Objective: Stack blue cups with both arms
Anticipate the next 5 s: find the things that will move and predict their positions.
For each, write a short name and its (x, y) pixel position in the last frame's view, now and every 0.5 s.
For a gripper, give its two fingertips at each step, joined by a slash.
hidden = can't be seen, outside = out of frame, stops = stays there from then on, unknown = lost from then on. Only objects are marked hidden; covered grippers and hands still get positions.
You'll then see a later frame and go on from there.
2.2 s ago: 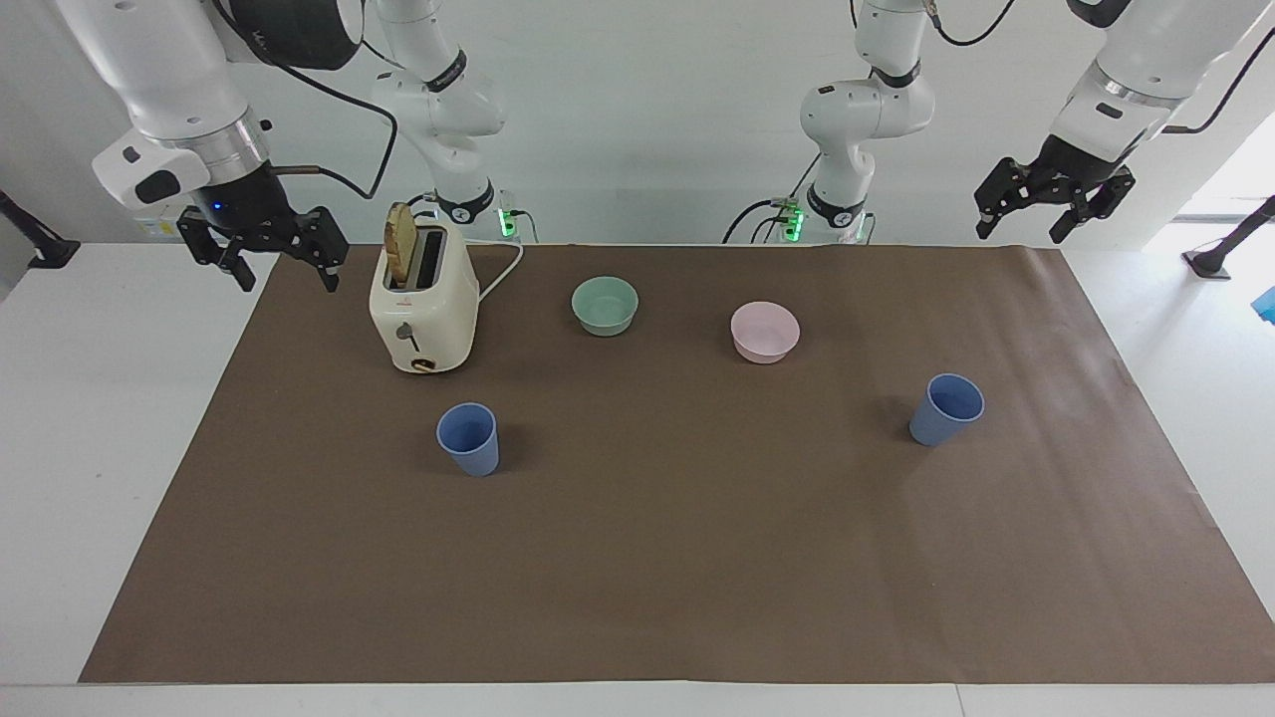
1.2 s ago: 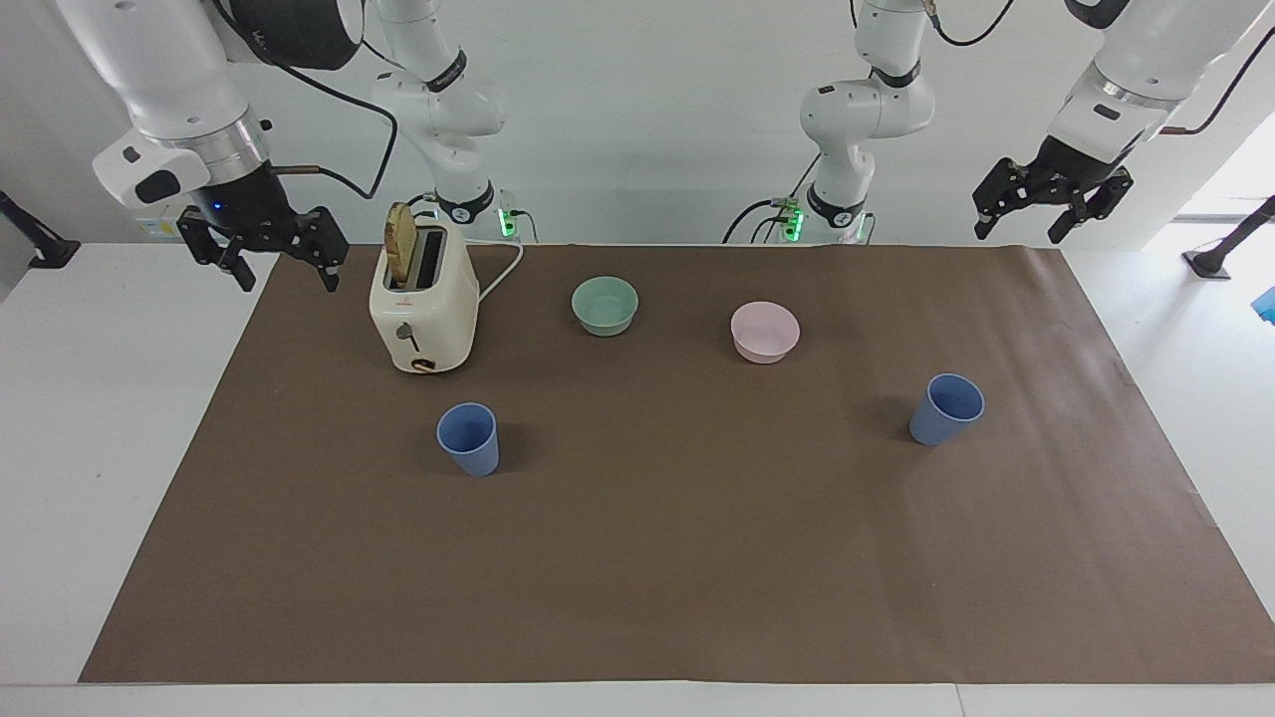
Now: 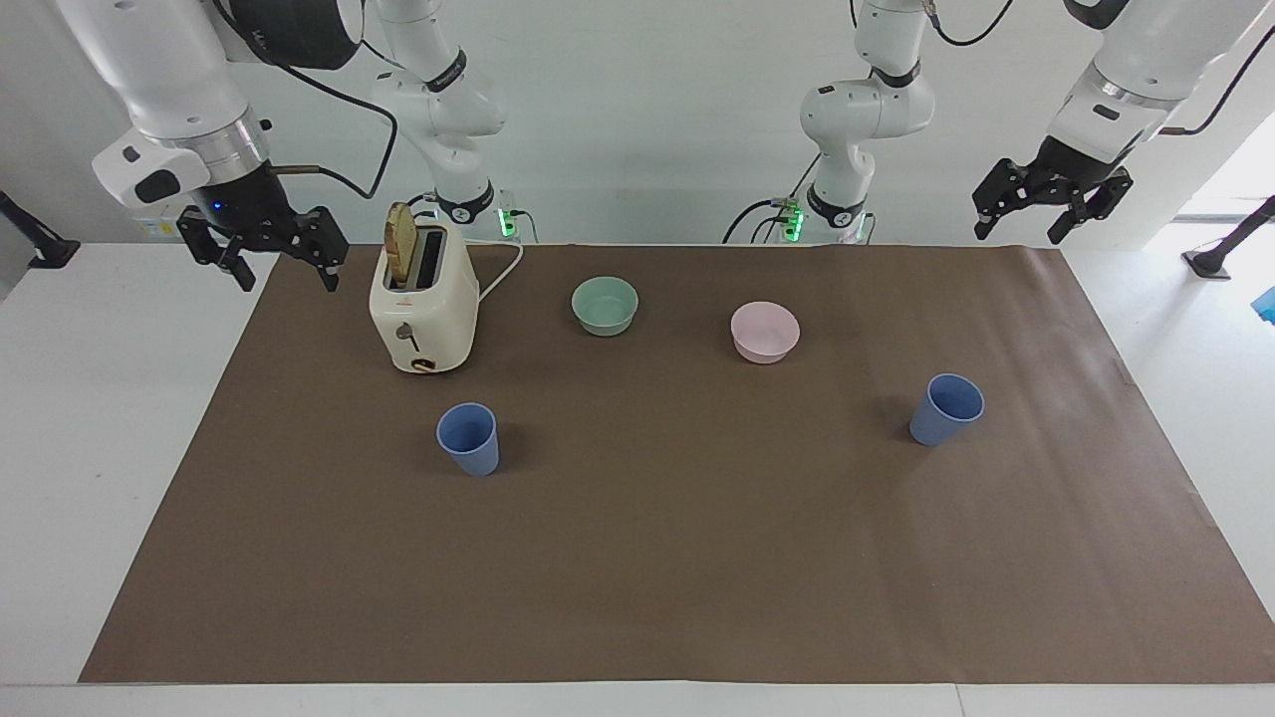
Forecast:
blue cup: (946, 408) (946, 408) (946, 408) (946, 408) (946, 408) (952, 411) (947, 410) (880, 399) (763, 403) (711, 406) (695, 405)
robot's left gripper: (984, 234)/(1053, 237) (995, 265)/(1061, 266) (1007, 338)/(1065, 334) (980, 394)/(1033, 387) (956, 405)/(1004, 398) (974, 407)/(985, 406) (988, 402)/(991, 401) (906, 389)/(909, 388) (781, 395)/(784, 394) (724, 402)/(727, 401) (715, 402)/(718, 401)

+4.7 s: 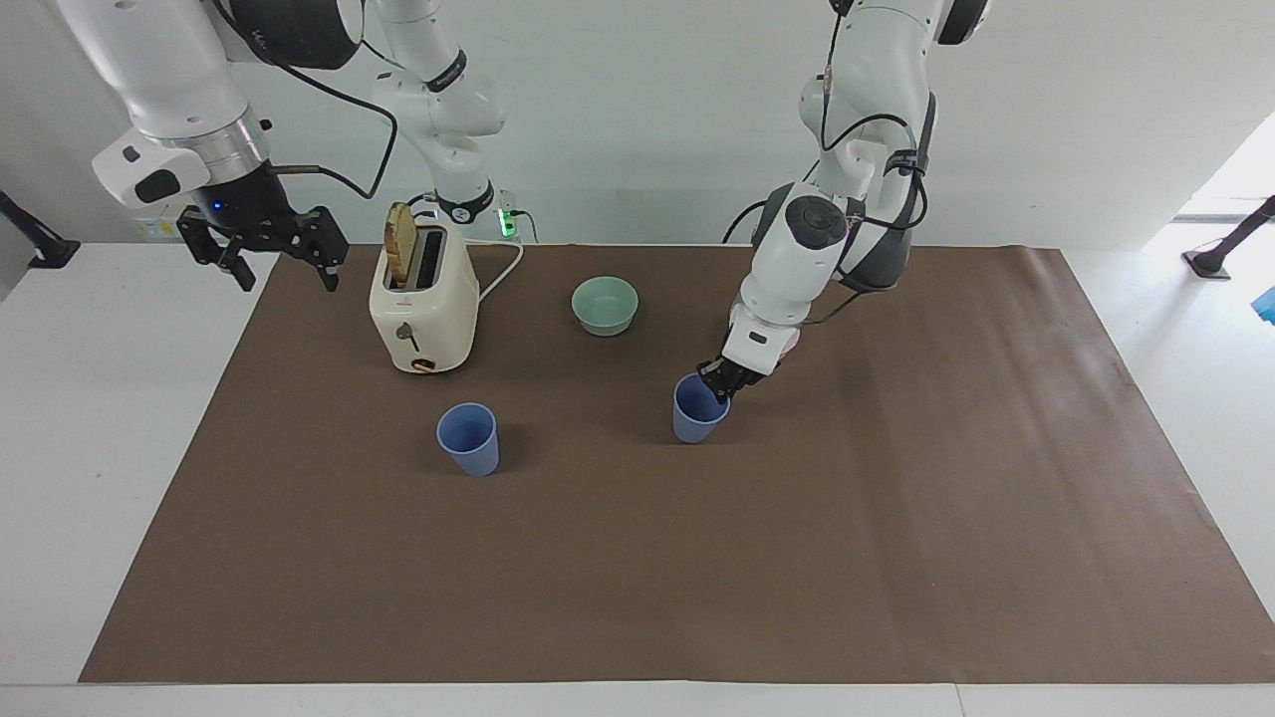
blue cup: (468, 438) (468, 438) (468, 438) (468, 438) (468, 438) (468, 438) (468, 438) (468, 438) (468, 438) (465, 434) (501, 415)
robot's left gripper: (721, 402)/(724, 401) (714, 403)/(717, 402) (716, 409)/(757, 400) (798, 388)/(855, 379) (902, 323)/(967, 322) (955, 257)/(1026, 258) (964, 251)/(1032, 252) (971, 247)/(1040, 247) (967, 240)/(1034, 240) stops
robot's right gripper: (252, 286)/(330, 287) (252, 286)/(330, 286) (252, 286)/(330, 286) (257, 286)/(334, 286) (271, 317)/(346, 315) (345, 391)/(412, 385) (382, 425)/(444, 417) (400, 428)/(459, 420) (417, 439)/(456, 431) (437, 439)/(441, 438) (468, 415)/(472, 415)

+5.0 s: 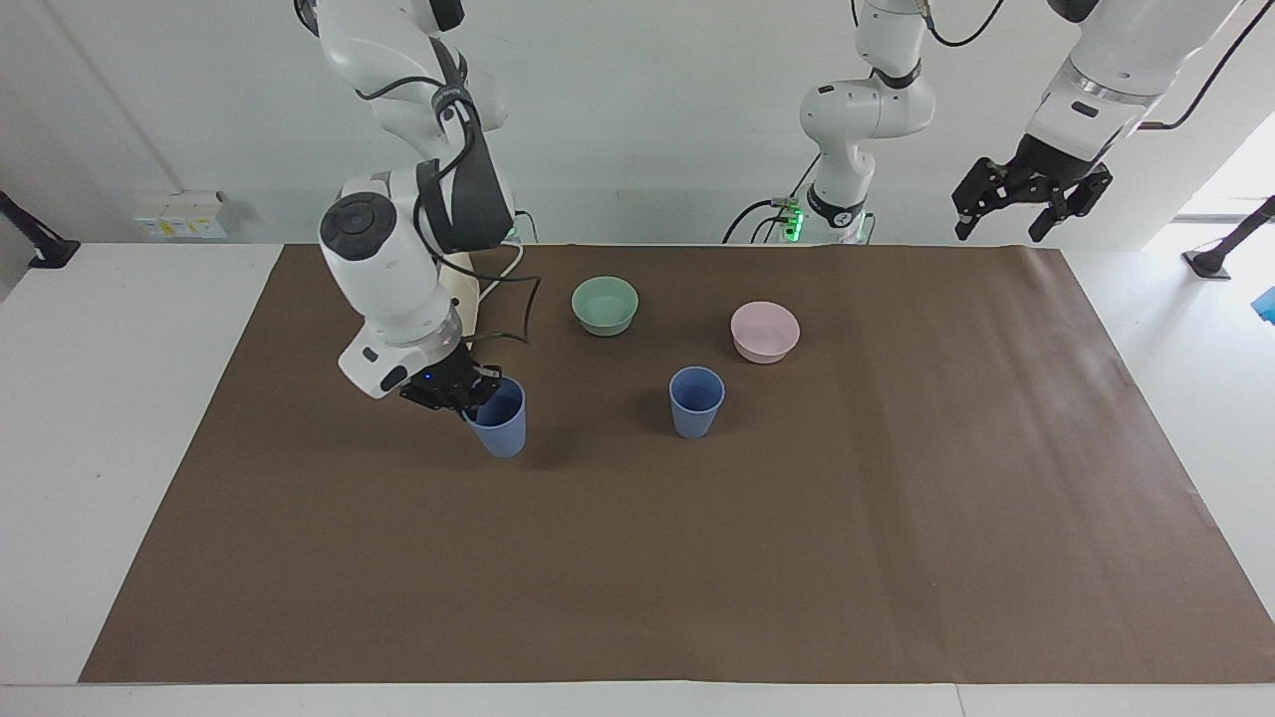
blue cup: (498, 416) (584, 380) (656, 353) (690, 351) (695, 362) (697, 367) (699, 369) (699, 372) (698, 379) (695, 385) (697, 391)
robot's right gripper: (465, 417)/(469, 417) (555, 370)/(559, 370) (628, 346)/(632, 346) (663, 345)/(667, 344) (665, 360)/(668, 360) (665, 363)/(669, 363) (671, 363)/(675, 363) (670, 364)/(674, 364) (671, 375)/(674, 374) (665, 379)/(669, 379) (659, 383)/(677, 382)

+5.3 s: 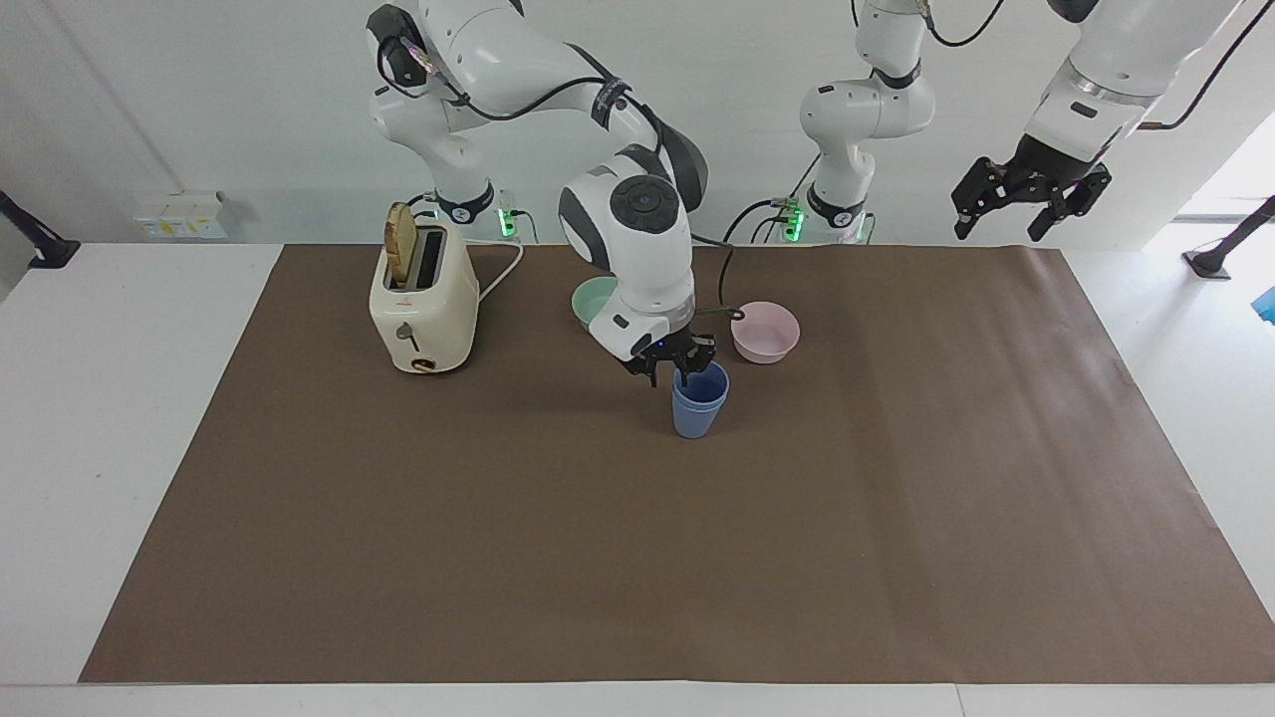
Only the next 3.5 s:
robot's right gripper: (654, 383)/(681, 382) (607, 382)/(666, 383) (472, 370)/(539, 370) (349, 337)/(423, 335) (282, 299)/(358, 300) (274, 265)/(350, 267) stops

